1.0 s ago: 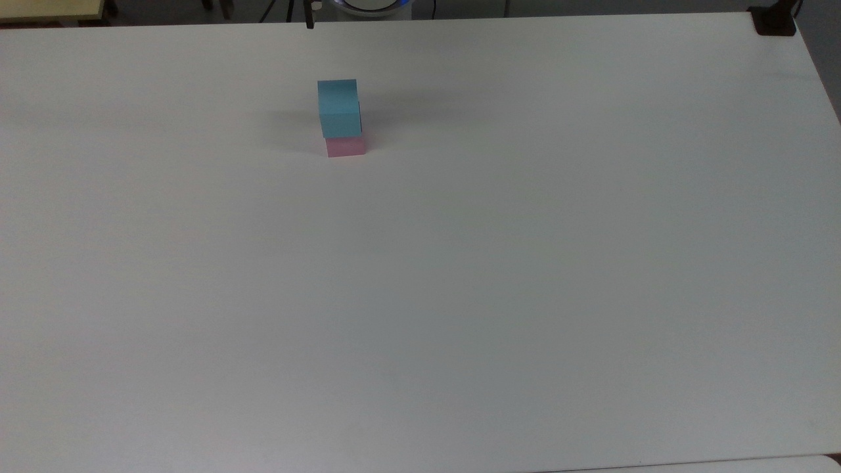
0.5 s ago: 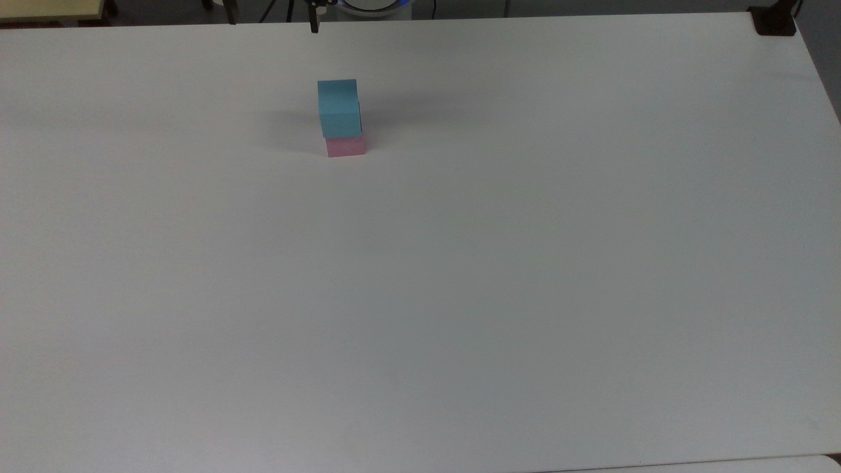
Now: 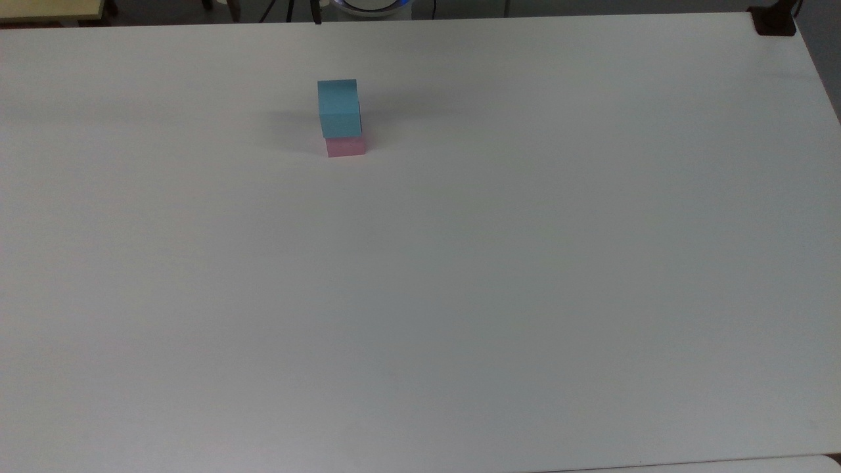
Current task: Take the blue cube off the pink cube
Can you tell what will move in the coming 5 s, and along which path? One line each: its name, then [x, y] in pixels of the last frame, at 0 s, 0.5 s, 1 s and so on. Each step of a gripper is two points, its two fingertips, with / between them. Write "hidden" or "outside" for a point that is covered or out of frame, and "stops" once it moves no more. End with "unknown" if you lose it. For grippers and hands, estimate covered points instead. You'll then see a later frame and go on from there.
blue cube: [339, 109] [339, 109] [339, 109] [339, 109] [339, 109] [339, 109] [323, 108] [240, 117] [195, 164] stops
gripper: [240, 20]/[314, 23] [250, 15]/[320, 11] [278, 46]/[340, 39] [301, 85]/[358, 81] [312, 97]/[368, 93] [312, 105]/[358, 101] [309, 105]/[345, 103] [219, 112]/[257, 110] [175, 157]/[211, 156] [167, 165]/[221, 164] [142, 125]/[201, 137]

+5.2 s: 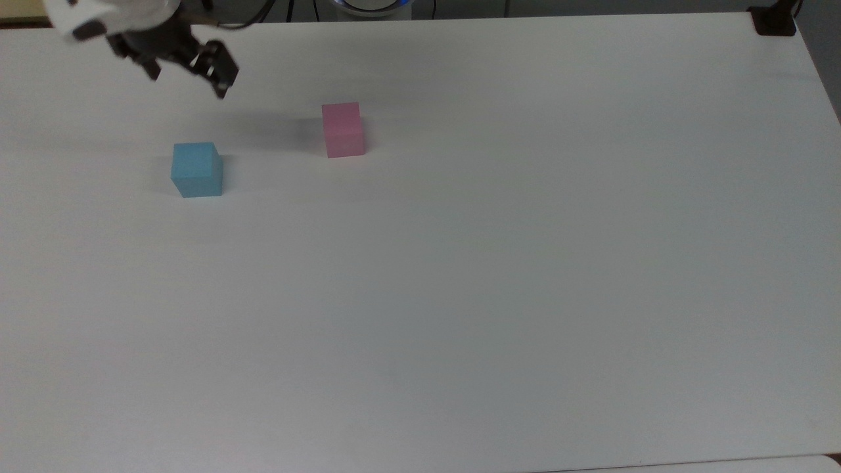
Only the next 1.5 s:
gripper: [160, 79]/[221, 96] [224, 1]/[289, 23] [237, 1]/[306, 16] [231, 2]/[302, 16]

